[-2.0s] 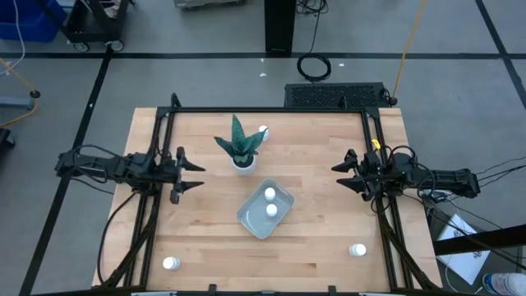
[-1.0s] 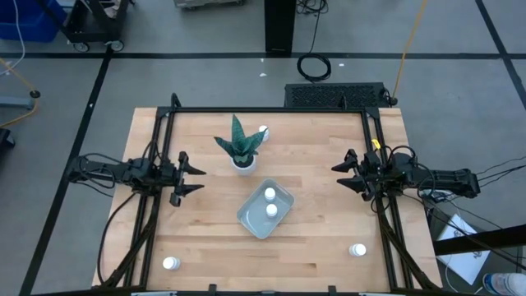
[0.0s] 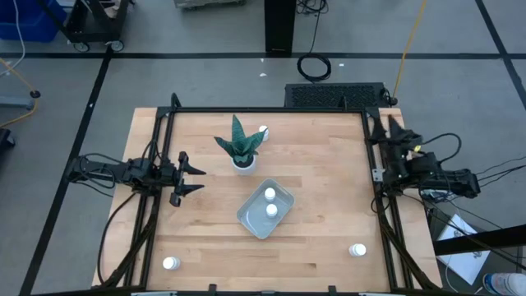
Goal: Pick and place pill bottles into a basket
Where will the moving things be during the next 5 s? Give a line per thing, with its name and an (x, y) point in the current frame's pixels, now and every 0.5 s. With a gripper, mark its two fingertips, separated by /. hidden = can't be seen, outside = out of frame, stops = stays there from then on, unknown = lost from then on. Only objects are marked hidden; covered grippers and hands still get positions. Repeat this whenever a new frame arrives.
robot's right gripper: (385, 118)/(374, 119) (344, 123)/(344, 118) (323, 152)/(324, 145) (364, 212)/(361, 203) (368, 248)/(365, 234) (355, 253)/(357, 239) (356, 254)/(362, 243) (358, 256)/(364, 246) (358, 258)/(364, 247) stops

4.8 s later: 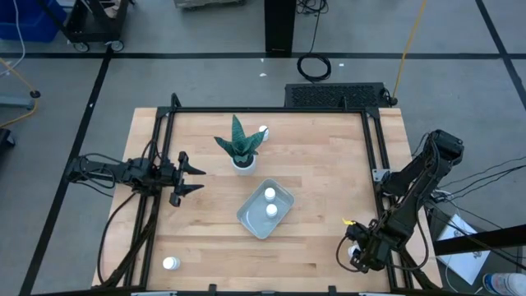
white pill bottle: (356, 251) (353, 252) (332, 241) (315, 201) (299, 182) (286, 189) (283, 197) stops
robot's right gripper: (357, 260)/(362, 250) (355, 260)/(358, 253) (335, 247)/(338, 241) (320, 202)/(319, 197) (310, 187)/(308, 181) (284, 192)/(286, 186) (283, 200)/(286, 194) (288, 201)/(290, 195) (285, 203)/(287, 196) stops

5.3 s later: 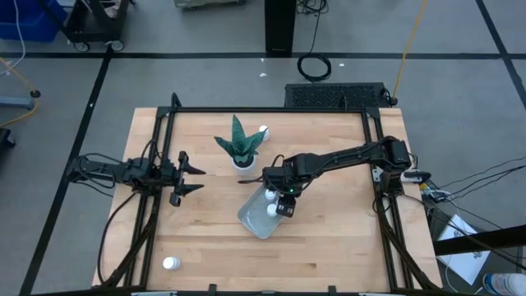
robot's left gripper: (206, 174)/(204, 186) (206, 174)/(204, 186) (206, 174)/(204, 186) (206, 174)/(204, 186) (206, 174)/(204, 186) (206, 174)/(204, 186) (206, 174)/(204, 186) (206, 174)/(204, 186) (206, 174)/(204, 186) (206, 174)/(205, 186) (201, 168)/(196, 178)
robot's right gripper: (284, 205)/(286, 197) (287, 209)/(289, 202) (285, 211)/(288, 199) (284, 208)/(288, 196) (289, 185)/(290, 183) (307, 176)/(307, 176) (323, 174)/(323, 174) (335, 181)/(335, 181) (335, 188)/(335, 188) (333, 187)/(333, 186) (335, 184)/(335, 183)

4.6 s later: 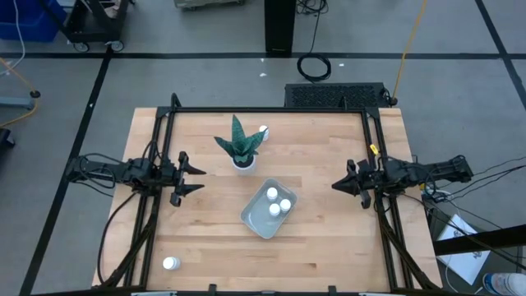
robot's left gripper: (206, 174)/(204, 186) (194, 163)/(187, 170) (182, 140)/(172, 142) (191, 125)/(191, 126) (230, 88)/(234, 87) (254, 84)/(262, 82) (263, 101)/(272, 101) (260, 110)/(269, 113) (264, 122)/(272, 127) (257, 122)/(269, 129) (255, 122)/(267, 130)

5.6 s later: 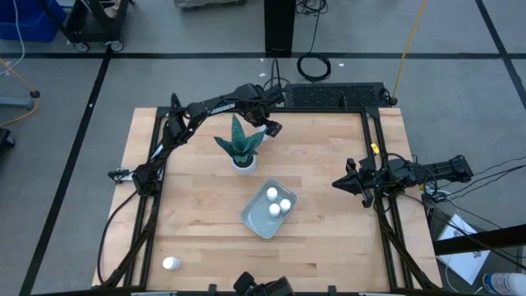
white pill bottle: (263, 133) (263, 133) (263, 133) (264, 131) (267, 123) (269, 109) (274, 119) (277, 154) (275, 192) (269, 208) (265, 210)
robot's left gripper: (257, 124)/(268, 132) (258, 126)/(268, 133) (259, 127)/(266, 133) (261, 127)/(267, 132) (261, 116)/(268, 120) (263, 102)/(269, 105) (264, 109)/(270, 111) (268, 153)/(272, 158) (268, 183)/(273, 189) (258, 201)/(263, 209) (263, 204)/(267, 213)

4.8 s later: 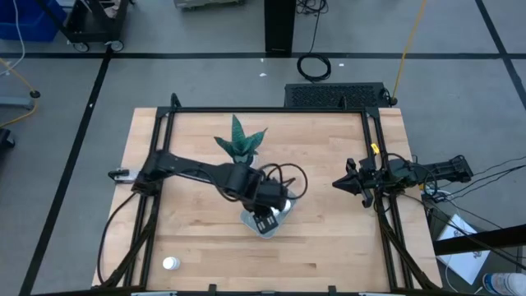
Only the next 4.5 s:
robot's left gripper: (262, 204)/(266, 213) (260, 200)/(263, 209) (259, 199)/(262, 208) (260, 201)/(262, 209) (263, 195)/(265, 203) (263, 194)/(265, 205) (263, 195)/(266, 206) (255, 191)/(260, 202) (250, 197)/(250, 198) (227, 227)/(227, 227)

